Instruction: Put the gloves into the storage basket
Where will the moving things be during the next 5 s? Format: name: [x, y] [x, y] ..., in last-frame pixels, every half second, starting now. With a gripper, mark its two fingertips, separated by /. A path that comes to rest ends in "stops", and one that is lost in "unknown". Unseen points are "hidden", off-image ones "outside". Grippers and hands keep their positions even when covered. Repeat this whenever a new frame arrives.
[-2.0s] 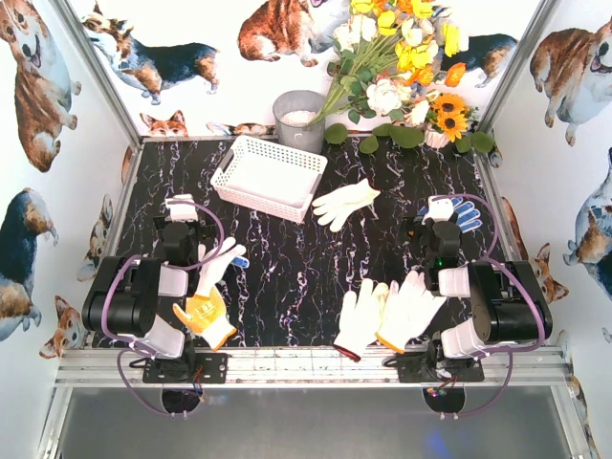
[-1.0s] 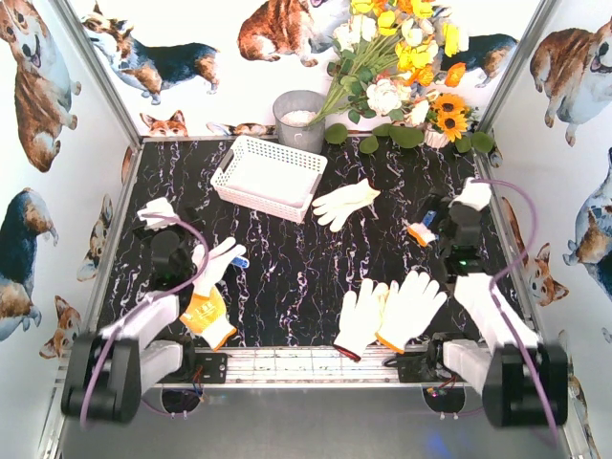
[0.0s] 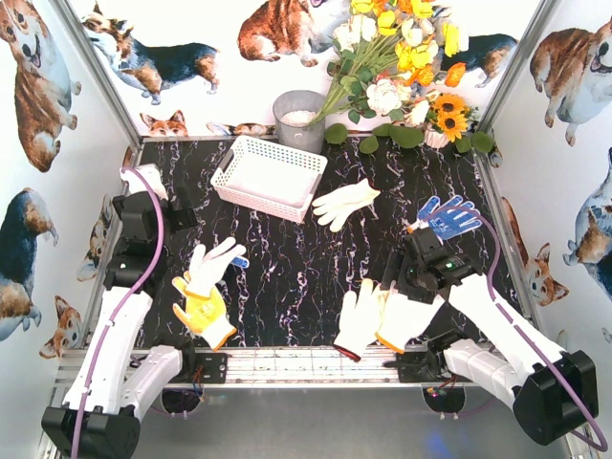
white glove with orange cuff: [408, 310] [408, 310] [407, 308] [397, 299] [384, 281] [370, 260] [359, 245] [364, 253] [368, 254] [333, 271] [320, 277]
left gripper: [148, 193]/[180, 187] [146, 192]/[179, 186] [147, 192]/[180, 186] [152, 194]/[184, 188] [219, 215]/[247, 220] [304, 243]/[327, 260] [353, 257]/[372, 282] [361, 269]/[369, 279] [361, 273]/[365, 278] [318, 294]/[322, 302] [299, 264]/[309, 303]
right gripper: [384, 288]/[418, 300] [389, 290]/[415, 299] [397, 290]/[404, 293] [398, 279]/[404, 283] [385, 261]/[391, 265] [368, 242]/[373, 246] [356, 227]/[360, 231] [365, 228]/[369, 233] [373, 229]/[377, 235] [330, 250]/[338, 255] [309, 247]/[335, 254]

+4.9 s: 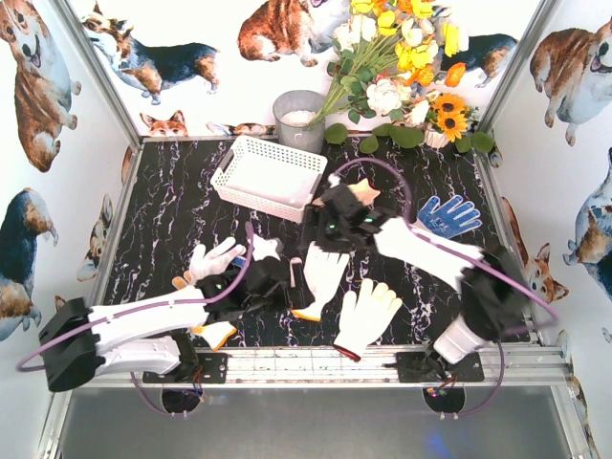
white glove with orange cuff: [320, 277] [318, 278] [317, 278] [310, 280] [304, 281] stops
yellow dotted glove: [204, 311] [204, 311] [204, 311] [204, 311] [204, 311] [204, 311] [205, 311] [206, 313] [226, 289] [241, 278] [262, 270]
left gripper: [298, 266]/[309, 305] [306, 253]/[312, 290] [308, 262]/[314, 296] [299, 271]/[306, 304] [288, 277]/[296, 308] [275, 264]/[274, 296] [255, 276]/[249, 298] [230, 306]/[224, 312] [233, 277]/[227, 280] [246, 263]/[241, 268] [264, 254]/[261, 260]
right gripper: [304, 244]/[331, 251] [336, 263]/[361, 271] [334, 269]/[360, 275] [327, 266]/[352, 271] [323, 262]/[347, 267] [335, 254]/[358, 262] [348, 251]/[370, 262] [360, 253]/[383, 265] [364, 256]/[385, 268] [340, 255]/[366, 265] [289, 264]/[315, 271]

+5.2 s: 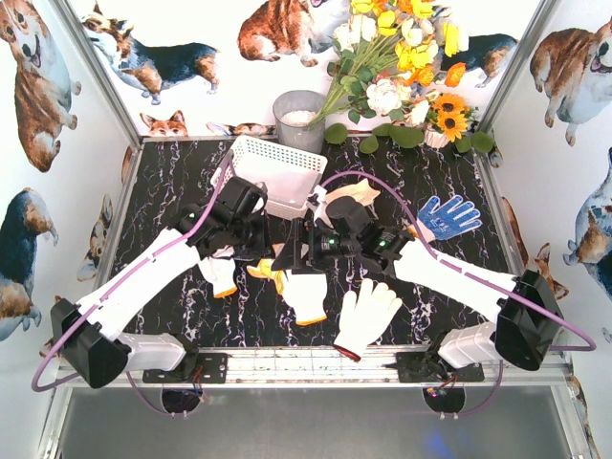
yellow dotted glove: [269, 267] [275, 267] [285, 267] [301, 250] [308, 247] [306, 246] [301, 244] [296, 241] [293, 239] [292, 233] [296, 238]
left gripper: [271, 251]/[268, 257] [279, 249]/[276, 254] [268, 208]/[271, 251] [272, 238]/[258, 266] [294, 238]/[280, 263] [298, 231]/[285, 251] [295, 231]/[286, 245] [292, 232]/[288, 238] [292, 232]/[288, 237] [292, 231]/[288, 235] [300, 239]/[295, 244]
right gripper: [273, 267]/[297, 273] [273, 270]/[291, 272] [276, 263]/[282, 266] [287, 235]/[292, 239] [294, 227]/[299, 230] [297, 226]/[302, 233] [295, 225]/[303, 240] [294, 223]/[304, 247] [294, 224]/[308, 246] [296, 224]/[314, 241] [302, 225]/[317, 243]

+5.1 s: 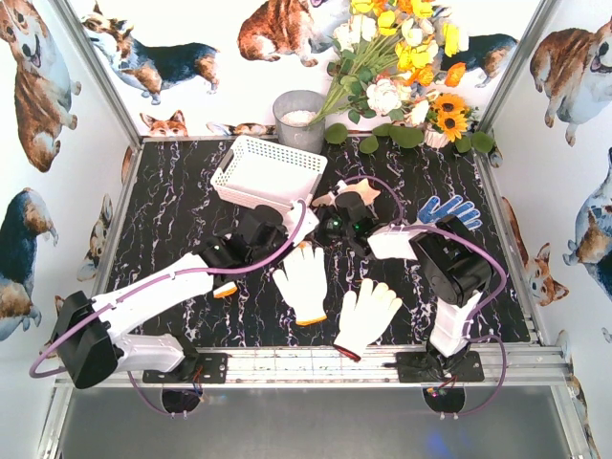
yellow dotted glove: [296, 239] [301, 252] [303, 260] [303, 262] [304, 262] [304, 263] [304, 263] [304, 267] [305, 272] stops
left gripper: [301, 240]/[296, 245] [298, 260]/[292, 266] [298, 271]/[292, 277] [297, 273]/[292, 279] [298, 276]/[293, 282] [301, 279]/[295, 285] [301, 279]/[295, 285] [299, 272]/[300, 283] [293, 257]/[303, 281] [284, 245]/[282, 282] [270, 242]/[271, 277]
right gripper: [303, 225]/[318, 243] [311, 232]/[322, 255] [324, 239]/[339, 259] [324, 257]/[346, 273] [322, 261]/[340, 280] [319, 264]/[331, 283] [314, 274]/[327, 287] [313, 279]/[324, 287] [316, 278]/[321, 285] [317, 280]/[322, 286] [317, 284]/[324, 289]

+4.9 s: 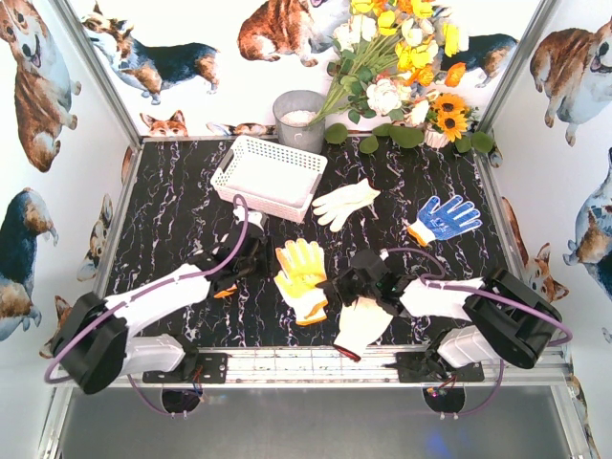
left gripper: [269, 241]/[268, 276] [274, 245]/[278, 277] [274, 246]/[277, 277] [272, 247]/[275, 277] [272, 246]/[274, 277] [275, 245]/[275, 275] [276, 242]/[277, 275] [276, 245]/[276, 281] [281, 254]/[285, 291] [285, 256]/[293, 291] [290, 255]/[298, 290]
right gripper: [317, 284]/[323, 289] [319, 285]/[325, 291] [318, 286]/[324, 292] [316, 288]/[322, 294] [314, 292]/[321, 298] [313, 293]/[321, 300] [317, 289]/[325, 301] [324, 292]/[337, 302] [316, 306]/[334, 311] stops

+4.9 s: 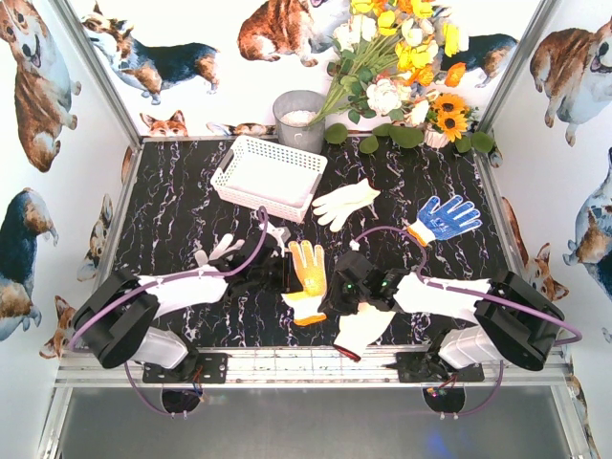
left gripper: [289, 255]/[297, 290] [294, 255]/[301, 290] [294, 256]/[303, 291] [289, 263]/[300, 299] [283, 270]/[297, 308] [287, 276]/[301, 311] [291, 281]/[305, 314] [291, 284]/[304, 315] stops

